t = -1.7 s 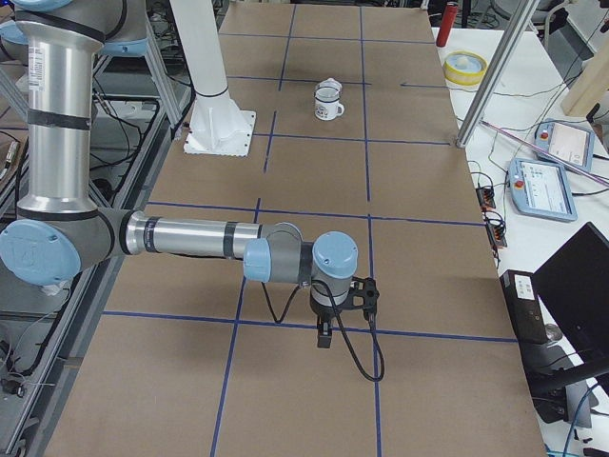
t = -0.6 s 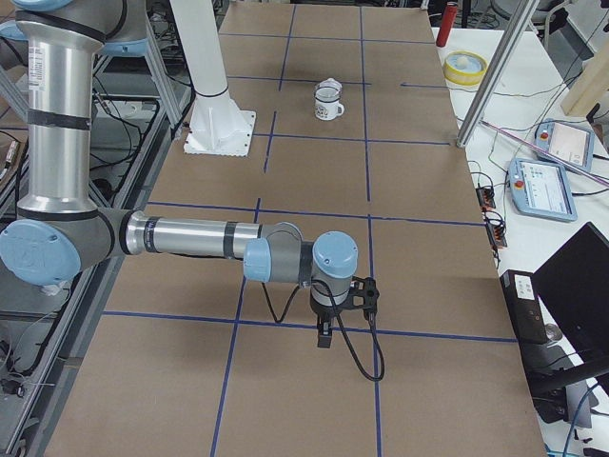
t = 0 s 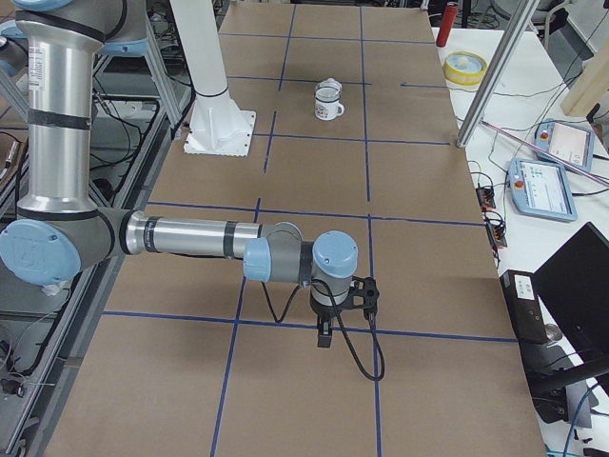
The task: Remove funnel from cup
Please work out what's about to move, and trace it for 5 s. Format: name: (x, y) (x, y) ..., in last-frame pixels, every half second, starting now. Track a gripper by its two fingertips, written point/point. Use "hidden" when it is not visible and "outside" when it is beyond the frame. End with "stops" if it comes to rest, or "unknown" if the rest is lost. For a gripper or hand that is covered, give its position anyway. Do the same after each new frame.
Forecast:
robot's left gripper: outside outside (355, 19)/(355, 29) (350, 36)/(348, 46) (339, 56)/(337, 67) (331, 73)/(330, 84) (329, 83)/(329, 90) (328, 87)/(328, 89) stops

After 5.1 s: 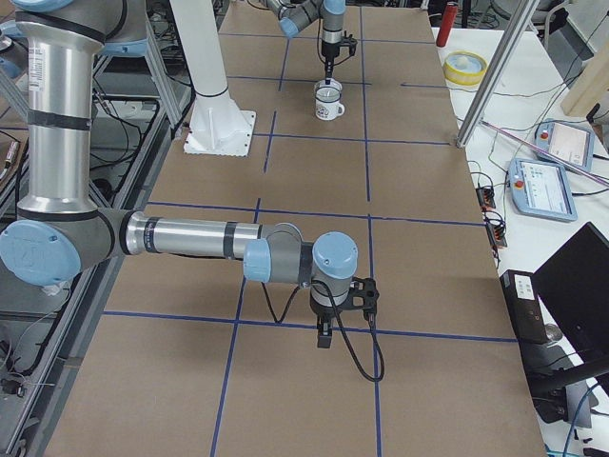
clear glass funnel: (326, 91) (331, 78) (338, 66) (355, 56) (372, 47) (397, 52) (402, 59) (403, 71) (404, 81) (401, 84) (392, 88)
robot's left gripper: (325, 87)/(325, 87) (331, 76)/(331, 76) (337, 53)/(337, 54) (351, 40)/(351, 40) (376, 42)/(375, 42) (397, 47)/(396, 47) (401, 55)/(401, 55) (400, 65)/(399, 65) (402, 72)/(402, 73) (400, 74)/(400, 75) (388, 78)/(388, 79)

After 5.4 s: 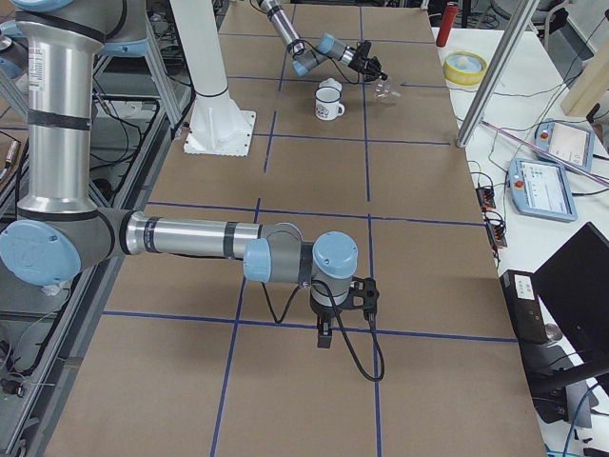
robot's left gripper: (384, 82)/(383, 82) (383, 82)/(382, 85) (382, 75)/(377, 90) (382, 71)/(375, 86) (371, 59)/(361, 71) (357, 59)/(350, 66) (352, 61)/(351, 70) (351, 65)/(351, 76) (343, 72)/(343, 83) (332, 78)/(332, 88) (329, 82)/(329, 90)

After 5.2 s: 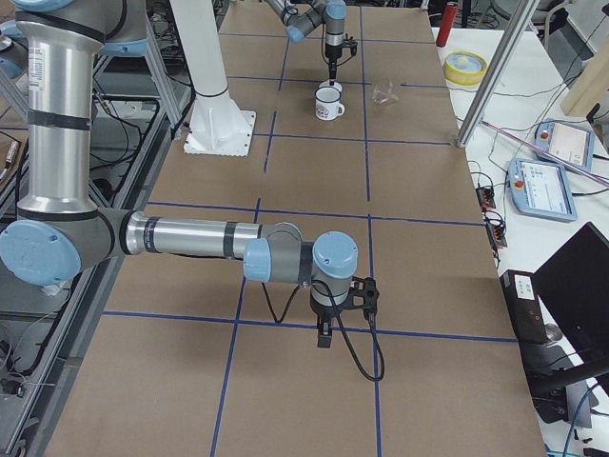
white lid with knob: (330, 87) (330, 87) (330, 87) (332, 78) (335, 69) (337, 59) (334, 60) (329, 63) (327, 81) (327, 89) (328, 91)
robot's left gripper: (329, 84)/(329, 89) (329, 83)/(329, 88) (329, 84)/(329, 89) (329, 85)/(329, 89) (328, 81)/(328, 84) (334, 59)/(334, 63) (333, 53)/(333, 57) (324, 69)/(325, 73) (325, 82)/(326, 86) (327, 86)/(328, 90) (328, 87)/(329, 91)

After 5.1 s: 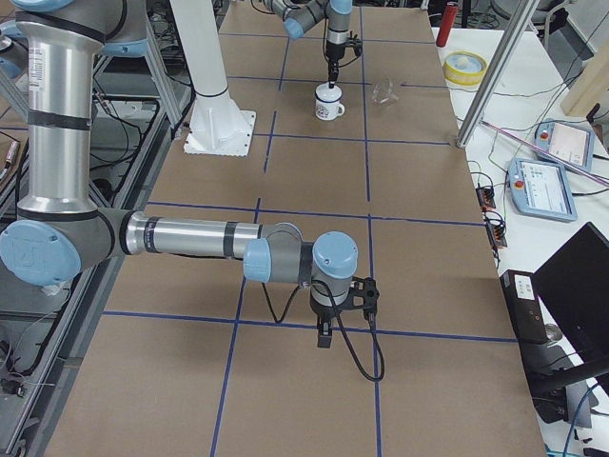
robot's left gripper: (328, 87)/(329, 91) (328, 88)/(329, 92) (328, 88)/(329, 92) (328, 87)/(329, 92) (328, 81)/(330, 92) (334, 69)/(335, 78) (360, 33)/(359, 42) (374, 14)/(369, 24) outside/(366, 6) outside/(347, 1) outside/(341, 2)

